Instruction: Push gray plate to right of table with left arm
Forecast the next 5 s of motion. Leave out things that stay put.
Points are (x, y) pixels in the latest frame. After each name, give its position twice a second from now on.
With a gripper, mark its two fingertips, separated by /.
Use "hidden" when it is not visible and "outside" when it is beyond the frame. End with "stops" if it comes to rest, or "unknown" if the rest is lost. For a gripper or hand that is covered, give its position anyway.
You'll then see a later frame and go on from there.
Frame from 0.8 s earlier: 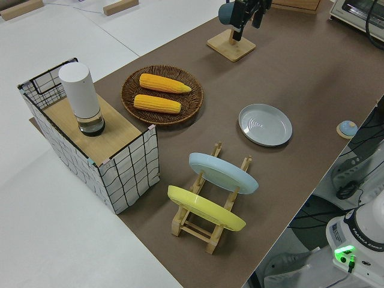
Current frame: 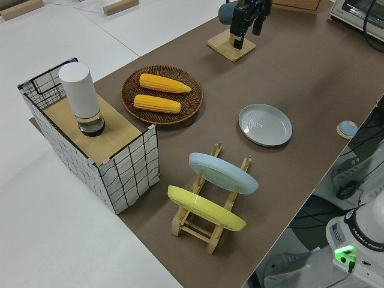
gray plate: (265, 125) (265, 125) (265, 125) (265, 125) (265, 125) (263, 125) (261, 125) (270, 109) (282, 91) (292, 73) (297, 70)
black robot gripper: (238, 48)/(256, 34) (245, 77)/(261, 62) (244, 106)/(259, 91) (243, 136)/(256, 121) (242, 148)/(253, 132) (244, 147)/(252, 135) (247, 143)/(250, 138) (261, 126)/(263, 122) (276, 107)/(278, 103) (290, 89)/(293, 86) (295, 87)/(299, 81)

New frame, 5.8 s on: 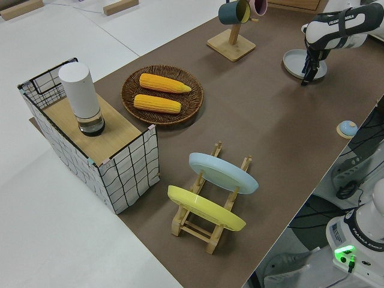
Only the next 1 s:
black robot gripper: (304, 85)/(310, 74) (293, 72)/(301, 60) (268, 64)/(279, 50)

